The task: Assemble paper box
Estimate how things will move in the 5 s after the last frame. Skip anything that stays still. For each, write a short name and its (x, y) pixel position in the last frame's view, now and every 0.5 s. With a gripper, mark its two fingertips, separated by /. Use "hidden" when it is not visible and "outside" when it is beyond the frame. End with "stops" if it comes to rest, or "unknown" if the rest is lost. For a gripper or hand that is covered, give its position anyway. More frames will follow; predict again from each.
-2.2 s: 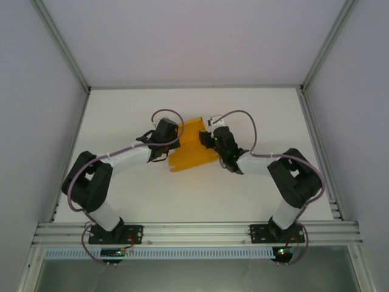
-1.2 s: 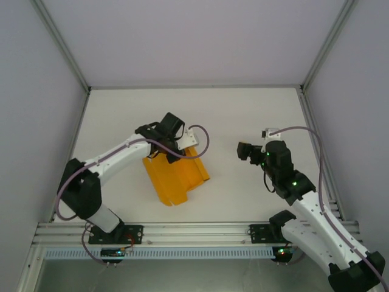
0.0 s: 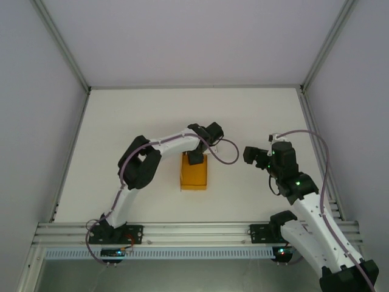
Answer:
orange paper box: (193, 171) (193, 171) (193, 171) (192, 167) (188, 152) (190, 154) (191, 155) (191, 155) (191, 149) (191, 141) (195, 137)
robot's left gripper: (193, 143)/(195, 157) (198, 119)/(207, 141) (131, 114)/(153, 116) (123, 135)/(145, 132) (121, 137)/(143, 133) (127, 137)/(148, 134) (139, 125)/(160, 128) (168, 132)/(180, 143) (171, 140)/(172, 142) (175, 127)/(175, 127) (178, 118)/(178, 118)
robot's right gripper: (248, 147)/(269, 151) (245, 147)/(266, 149) (203, 157)/(216, 145) (194, 155)/(197, 151) (205, 155)/(208, 154) (202, 164)/(209, 163) (204, 141)/(224, 130) (203, 138)/(210, 127) (208, 139)/(209, 136) (209, 130)/(210, 130) (206, 122)/(207, 122)

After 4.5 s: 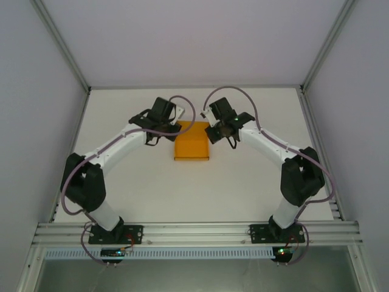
orange paper box: (191, 141) (195, 137) (195, 137) (194, 139) (192, 144) (189, 149) (187, 153) stops
robot's left gripper: (175, 126)/(175, 126) (178, 118)/(178, 118) (179, 123)/(180, 123) (180, 127)/(181, 127) (174, 135)/(186, 133) (156, 136)/(174, 129) (167, 150)/(177, 145) (171, 152)/(177, 148) (176, 147)/(178, 146) (173, 146)/(174, 145) (172, 146)/(175, 144)
robot's right gripper: (209, 130)/(210, 130) (206, 122)/(207, 122) (204, 124)/(204, 124) (205, 128)/(205, 128) (206, 138)/(206, 138) (202, 141)/(202, 141) (199, 147)/(202, 147) (202, 165)/(216, 161) (205, 162)/(223, 158) (197, 146)/(211, 149) (193, 144)/(199, 147)

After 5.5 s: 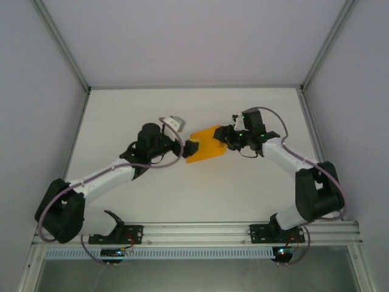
orange paper box: (205, 144) (224, 141) (220, 138) (216, 137) (211, 137) (201, 150) (198, 159) (199, 159) stops
robot's left gripper: (183, 126)/(199, 138) (198, 139)/(208, 161) (200, 132)/(210, 150) (200, 134)/(205, 145) (196, 135)/(199, 144) (189, 146)/(191, 155) (188, 155)/(189, 164) (189, 153)/(191, 164) (190, 153)/(192, 161) stops
robot's right gripper: (212, 135)/(217, 139) (230, 133)/(234, 140) (224, 132)/(227, 140) (221, 130)/(225, 139) (221, 127)/(229, 142) (227, 127)/(243, 130) (218, 141)/(230, 131) (215, 149)/(223, 141) (215, 146)/(218, 142) (215, 144)/(215, 144) (215, 144)/(215, 144)

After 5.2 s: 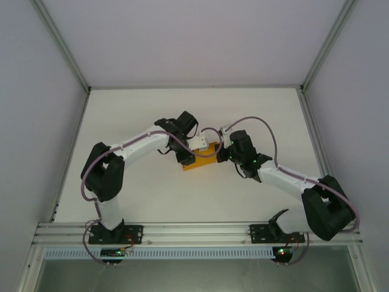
robot's left gripper: (191, 151)/(193, 159) (191, 144)/(196, 157) (176, 139)/(187, 150) (174, 145)/(177, 147) (179, 148)/(179, 148) (179, 147)/(180, 147) (179, 146)/(179, 146) (180, 149)/(180, 149) (184, 149)/(184, 149) (184, 150)/(186, 150) (181, 152)/(189, 154)
robot's right gripper: (215, 143)/(215, 143) (215, 143)/(215, 143) (213, 143)/(213, 143) (212, 144)/(212, 144) (212, 145)/(212, 145) (212, 145)/(212, 145) (212, 146)/(212, 146) (212, 147)/(212, 147) (206, 152)/(218, 149) (211, 141)/(223, 141) (214, 144)/(219, 144)

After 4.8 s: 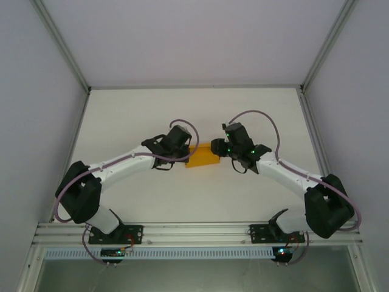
robot's left gripper: (183, 151)/(187, 151) (180, 155)/(195, 159) (178, 150)/(190, 148) (185, 154)/(189, 153) (186, 152)/(188, 152) (187, 152)/(188, 152) (181, 147)/(189, 146) (176, 137)/(194, 138) (140, 136)/(161, 135) (134, 145)/(155, 142) (134, 145)/(155, 142)
robot's right gripper: (212, 143)/(219, 144) (214, 144)/(219, 144) (216, 144)/(221, 145) (216, 146)/(223, 147) (218, 145)/(224, 145) (221, 146)/(221, 146) (219, 145)/(222, 145) (210, 141)/(226, 139) (200, 153)/(208, 132) (200, 156)/(201, 138) (202, 153)/(203, 140)

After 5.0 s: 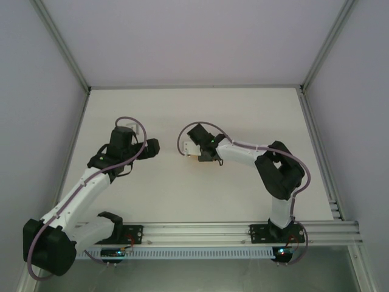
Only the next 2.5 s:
robot's left gripper: (134, 145)/(155, 142) (133, 146)/(154, 143) (120, 143)/(142, 138) (100, 146)/(121, 139) (103, 140)/(124, 136) (105, 142)/(126, 138)
robot's right gripper: (202, 153)/(202, 140) (205, 168)/(203, 147) (211, 157)/(220, 135) (258, 139)/(280, 138) (251, 146)/(271, 144) (254, 137)/(274, 137)

